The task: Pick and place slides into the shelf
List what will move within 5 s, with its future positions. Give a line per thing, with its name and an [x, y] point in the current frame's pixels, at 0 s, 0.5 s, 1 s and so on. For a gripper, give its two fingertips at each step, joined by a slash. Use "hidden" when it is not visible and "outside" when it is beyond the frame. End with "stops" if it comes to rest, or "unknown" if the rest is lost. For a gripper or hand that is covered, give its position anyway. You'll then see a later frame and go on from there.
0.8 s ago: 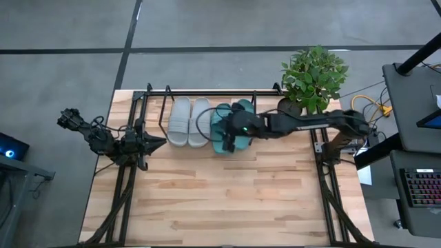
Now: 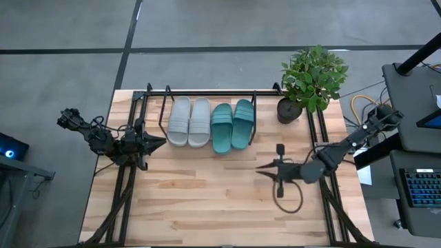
robot's left gripper: [168, 142]/[168, 143] [168, 141]/[168, 142] [170, 143]/[170, 144] [172, 145]/[172, 146] [172, 145]/[172, 146] [171, 144]/[171, 145] [169, 161]/[169, 162] [167, 151]/[167, 152] [177, 142]/[177, 143] [175, 143]/[175, 144] [172, 150]/[172, 150]
robot's right gripper: [255, 170]/[255, 168] [260, 138]/[260, 138] [279, 137]/[279, 137] [290, 161]/[290, 161] [287, 158]/[287, 158] [280, 149]/[280, 149] [280, 148]/[280, 148] [279, 146]/[279, 146] stops

